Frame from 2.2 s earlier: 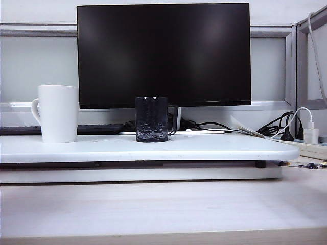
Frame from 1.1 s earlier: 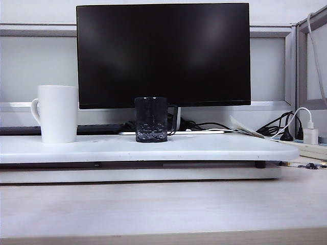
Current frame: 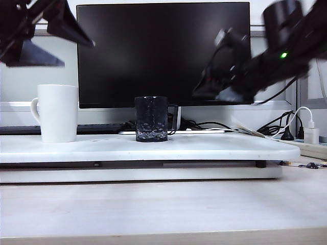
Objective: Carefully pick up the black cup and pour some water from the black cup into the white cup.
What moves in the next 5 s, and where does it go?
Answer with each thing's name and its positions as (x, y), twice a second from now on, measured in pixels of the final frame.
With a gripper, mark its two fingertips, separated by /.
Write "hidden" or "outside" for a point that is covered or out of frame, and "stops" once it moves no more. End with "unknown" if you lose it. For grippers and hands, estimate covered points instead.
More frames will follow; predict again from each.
black cup: (153, 119) (151, 119) (142, 119) (141, 119) (142, 119) (145, 119) (142, 88) (132, 26) (111, 56) (106, 72) (103, 75)
robot's left gripper: (64, 63)/(92, 44) (65, 58)/(94, 41) (48, 67)/(82, 57) (32, 63)/(68, 64) (32, 63)/(68, 64) (31, 64)/(67, 65) (22, 50)/(60, 52) outside/(33, 20) (16, 63)/(48, 57) (28, 70)/(59, 63) (30, 74)/(61, 66)
robot's right gripper: (192, 94)/(214, 99) (169, 105)/(190, 109) (158, 122)/(180, 124) (163, 119)/(178, 120) (154, 114)/(169, 115) (160, 113)/(161, 113) (161, 84)/(162, 85) (148, 17)/(149, 17) (118, 62)/(119, 62) (119, 69)/(120, 69) (110, 60)/(111, 60)

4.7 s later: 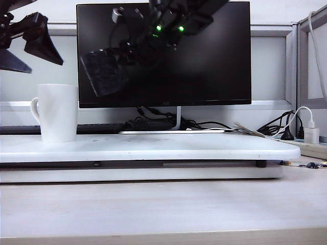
black cup: (105, 71) (102, 77) (99, 76) (99, 74) (101, 73) (100, 70) (96, 67) (93, 65) (94, 64) (95, 62) (96, 60)
robot's left gripper: (31, 72)/(62, 64) (30, 74)/(61, 66) (29, 74)/(61, 66) (29, 76)/(60, 68) (29, 76)/(60, 68) (29, 76)/(60, 68) (28, 78)/(60, 70) stops
robot's right gripper: (117, 63)/(118, 63) (112, 62)/(113, 62) (106, 56)/(107, 56) (104, 54)/(105, 53) (104, 52)/(105, 51) (101, 49)/(102, 48) (97, 44)/(97, 43) (93, 43)/(93, 41) (93, 41)/(93, 40) (93, 39)/(94, 38) (93, 37)/(94, 36)

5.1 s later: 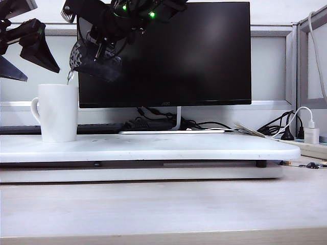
black cup: (96, 60) (87, 57) (109, 42) (146, 24) (173, 56) (178, 93) (170, 113) (167, 116) (163, 118) stops
robot's left gripper: (28, 79)/(59, 71) (26, 79)/(58, 72) (21, 64)/(54, 57) outside/(31, 9) outside/(13, 3) outside/(33, 48) (24, 73)/(56, 63) (27, 68)/(58, 57) (23, 35)/(53, 22) outside outside
robot's right gripper: (93, 37)/(94, 35) (96, 37)/(96, 36) (123, 20)/(124, 20) (160, 13)/(161, 13) (195, 35)/(196, 35) (197, 91)/(199, 91) (186, 111)/(188, 111) (180, 111)/(191, 112) (183, 91)/(200, 92) outside outside

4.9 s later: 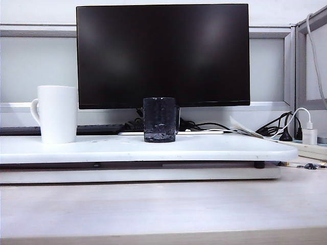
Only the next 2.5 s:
robot's right gripper: outside (317, 63)/outside outside outside outside outside

